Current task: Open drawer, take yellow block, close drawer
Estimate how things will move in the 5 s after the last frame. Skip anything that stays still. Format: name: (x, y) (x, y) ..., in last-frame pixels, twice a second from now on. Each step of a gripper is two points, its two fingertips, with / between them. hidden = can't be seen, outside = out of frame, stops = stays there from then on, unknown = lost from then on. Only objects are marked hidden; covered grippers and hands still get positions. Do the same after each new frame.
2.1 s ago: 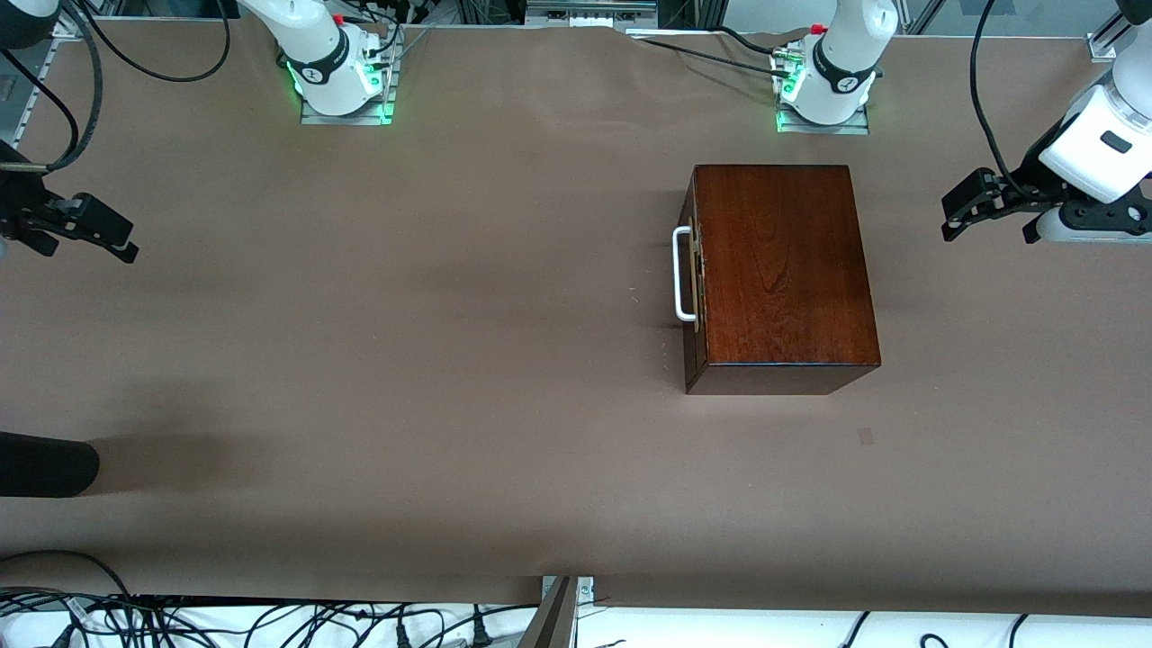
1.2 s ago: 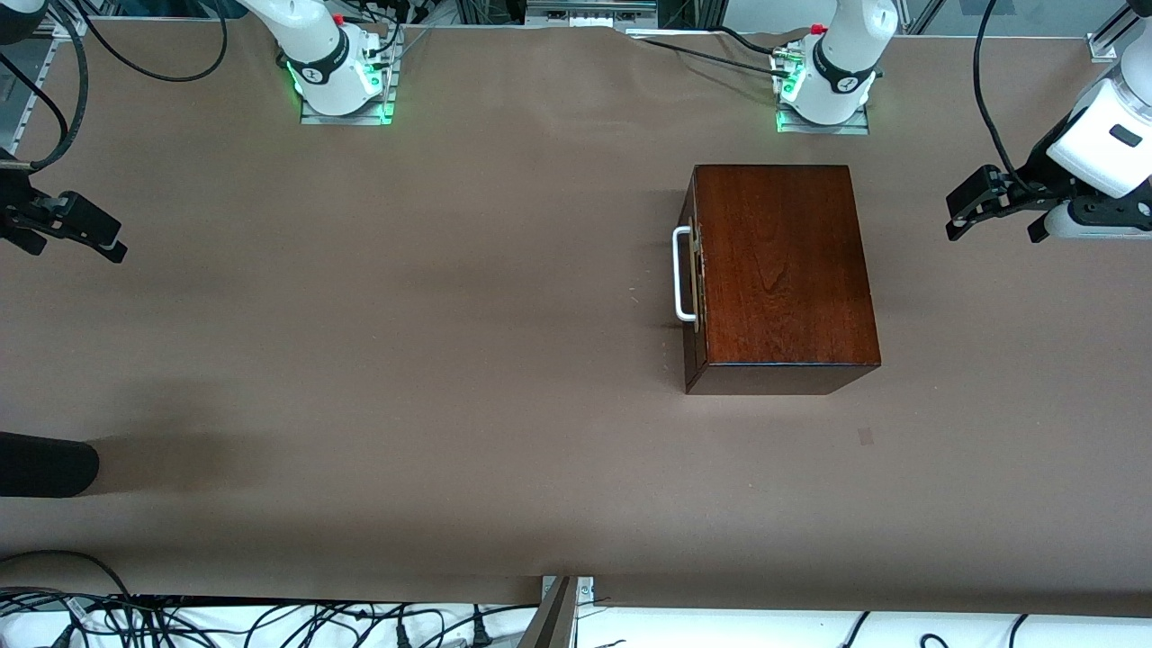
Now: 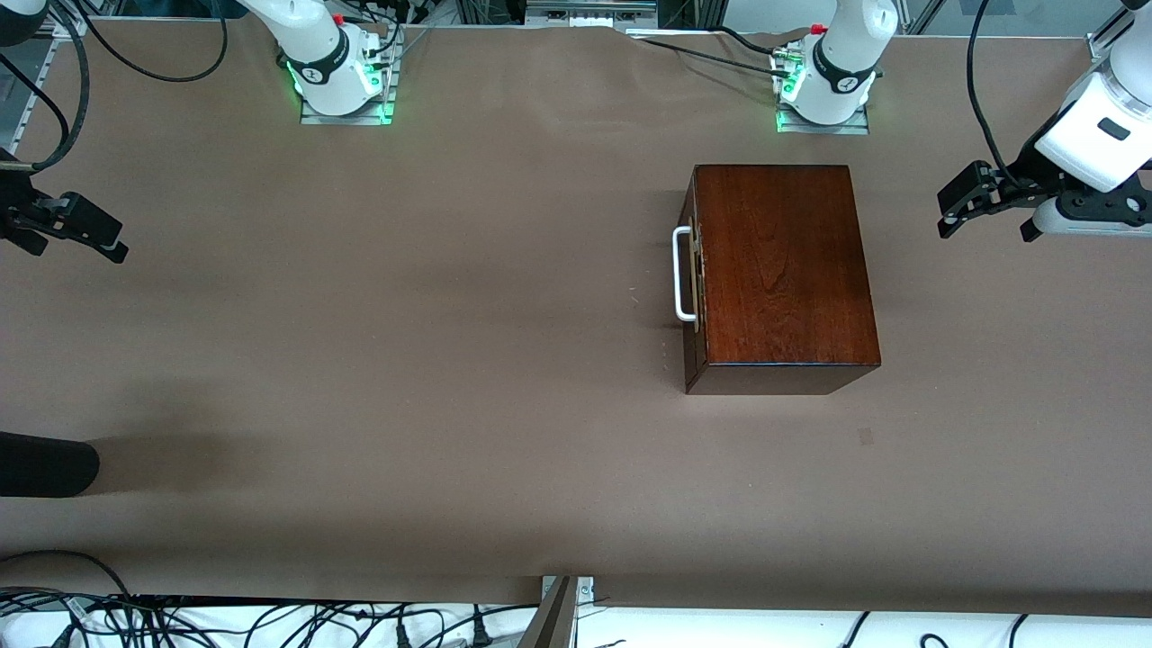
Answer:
robot's left gripper: (944, 230)/(1021, 234) (944, 224)/(1021, 227) (935, 222)/(1013, 226) (920, 220)/(997, 225) (906, 221)/(982, 228) (893, 222)/(968, 227) (882, 225)/(957, 230) (842, 230)/(916, 234) (777, 232)/(849, 234) (674, 242)/(737, 245) (620, 256)/(675, 256)

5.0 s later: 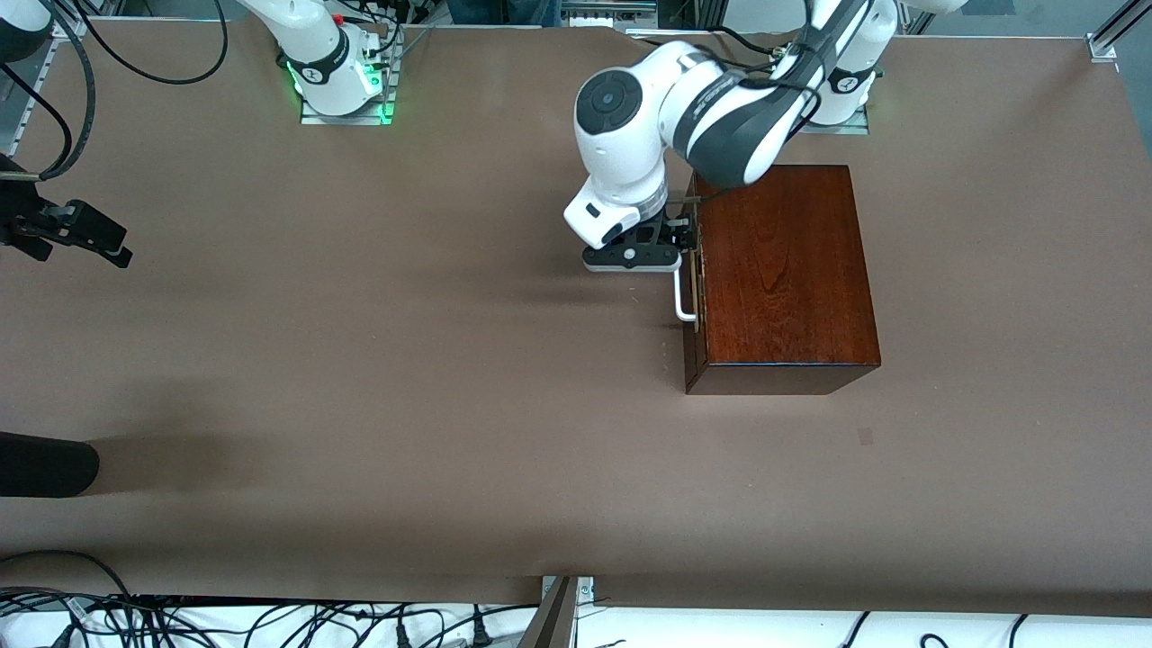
wooden drawer with white handle: (760, 277) (760, 277) (760, 277) (757, 277) (750, 277) (729, 277) (708, 277) (690, 277) (674, 277) stops
yellow block: hidden hidden hidden hidden hidden (696, 274) (676, 274) (658, 274) (642, 274) stops
robot's left gripper: (621, 254)/(677, 254) (630, 267)/(682, 266) (636, 274)/(686, 273) (631, 276)/(680, 275) (622, 276)/(671, 272) (592, 270)/(641, 266) (573, 266)/(622, 262) (551, 266)/(599, 262) (540, 266)/(588, 262) (540, 253)/(591, 248) (577, 232)/(636, 221)
robot's right gripper: (50, 254)/(125, 261) (49, 254)/(123, 261) (49, 254)/(123, 261) (49, 254)/(123, 261) (41, 253)/(114, 261) (42, 253)/(114, 262) (45, 255)/(117, 264) (46, 256)/(118, 264) (47, 256)/(118, 264) (57, 257)/(127, 264) (120, 262)/(189, 261)

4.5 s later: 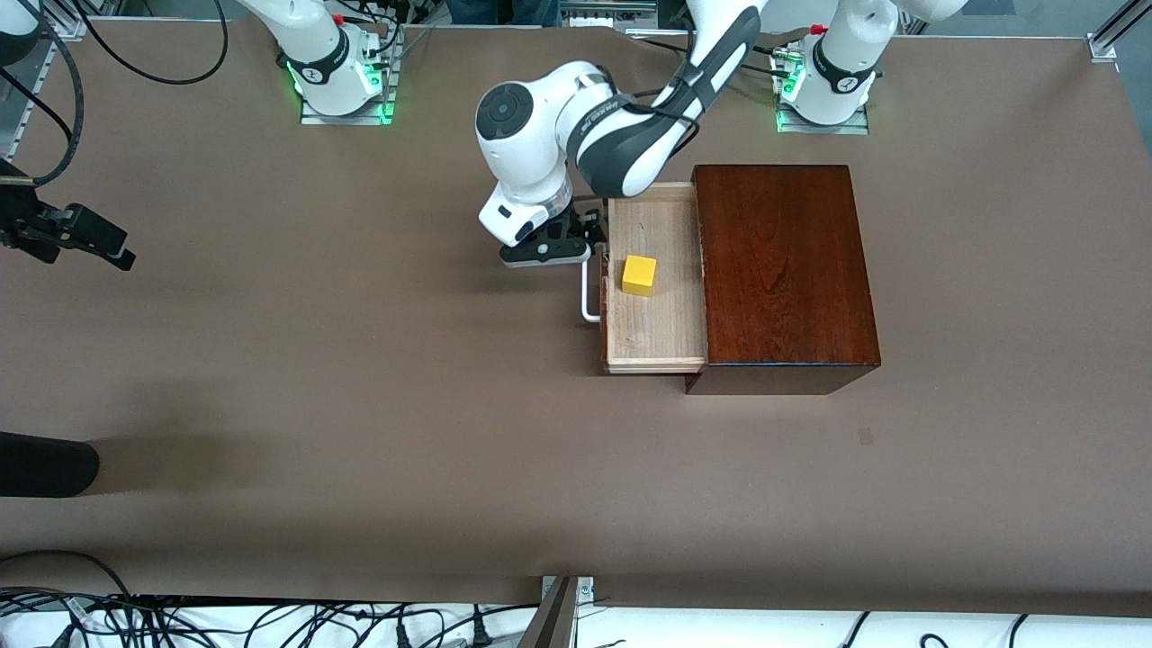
robot's left gripper: (540, 253)/(591, 248) (578, 232)/(637, 221) (744, 254)/(811, 243) (880, 225)/(950, 219) (927, 226)/(996, 222) (935, 233)/(1004, 229) (942, 247)/(1010, 243) (962, 251)/(1035, 244) (964, 253)/(1039, 246) (971, 253)/(1046, 245) (983, 254)/(1058, 245)
robot's right gripper: (58, 257)/(128, 264) (121, 262)/(190, 261) (248, 263)/(314, 249) (383, 240)/(443, 215) (501, 226)/(555, 191) (573, 231)/(620, 193) (611, 256)/(647, 215) (619, 273)/(645, 229) (626, 286)/(648, 243) (627, 290)/(647, 248) (629, 295)/(647, 254)

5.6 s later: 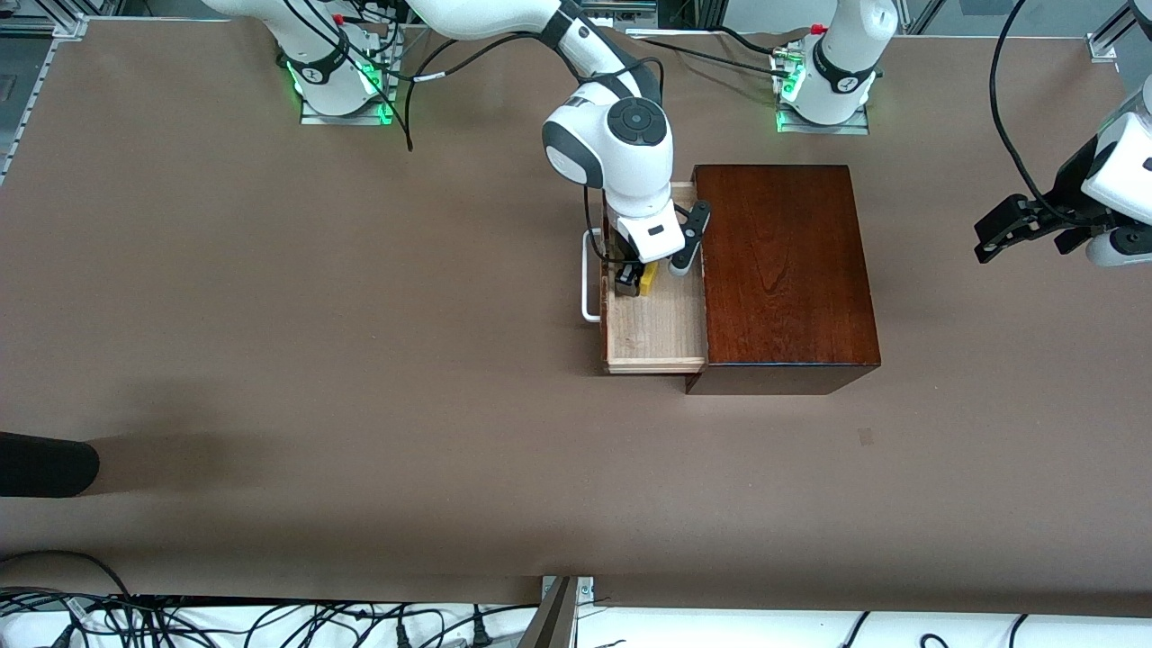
yellow block: (639, 275) (636, 269) (630, 260) (599, 255) (565, 259) hidden (335, 321) (268, 321) (245, 314) (259, 314) (268, 323)
robot's left gripper: (982, 255)/(1056, 246) (978, 255)/(1053, 246) (976, 255)/(1050, 247) (976, 253)/(1052, 247) (952, 248)/(1030, 245) (850, 241)/(922, 231) (711, 251)/(773, 229) (599, 264)/(648, 232) (538, 251)/(576, 215) (551, 256)/(569, 237) (540, 259)/(540, 258)
robot's right gripper: (633, 295)/(646, 266) (630, 292)/(641, 269) (624, 273)/(635, 248) (596, 269)/(609, 243) (515, 284)/(537, 256) (403, 315)/(435, 292) (301, 333)/(337, 317) (246, 324)/(281, 315) (228, 318)/(260, 315) (244, 317)/(273, 318) (266, 327)/(293, 329)

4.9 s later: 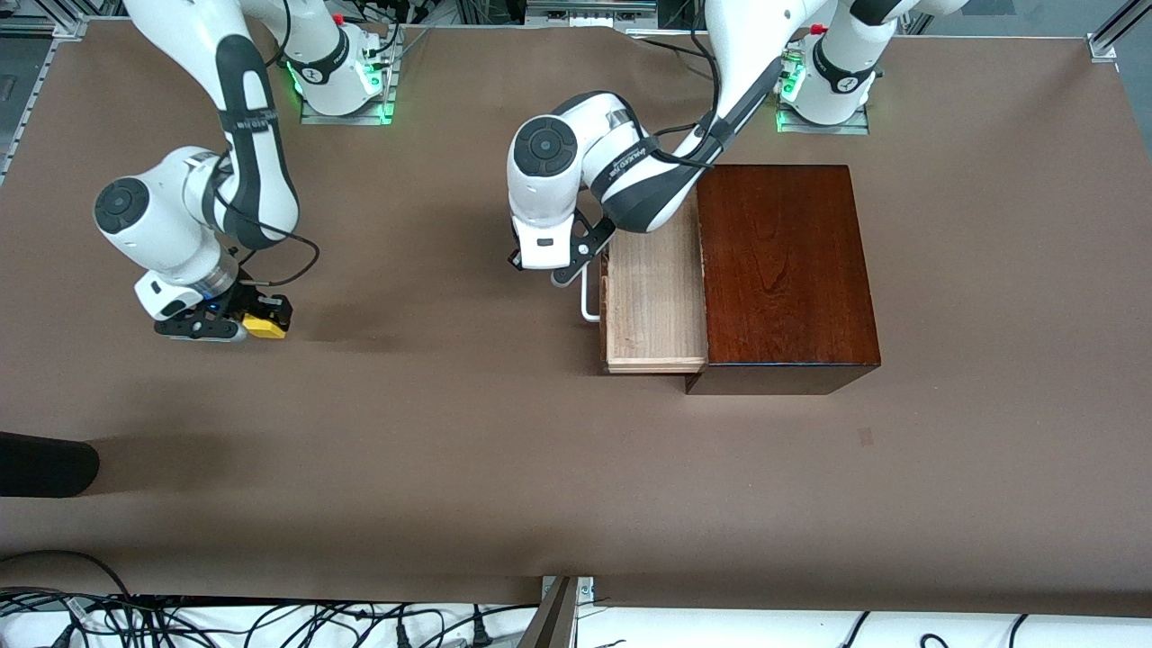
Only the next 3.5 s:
wooden drawer with white handle: (671, 277) (671, 277) (696, 277) (735, 277) (757, 277) stops
yellow block: (265, 322) (281, 328) (290, 331) (297, 332) stops
robot's left gripper: (539, 255)/(539, 255) (555, 276)/(555, 276) (576, 286)/(576, 286) (620, 287)/(620, 287) (666, 289)/(666, 288) (646, 272)/(667, 253) (740, 251)/(797, 222) (892, 237)/(962, 228)
robot's right gripper: (255, 325)/(283, 326) (272, 331)/(299, 333) (286, 335)/(311, 336) (283, 338)/(313, 339) (280, 345)/(325, 344) (260, 350)/(308, 346) (257, 353)/(308, 350) (235, 342)/(290, 340)

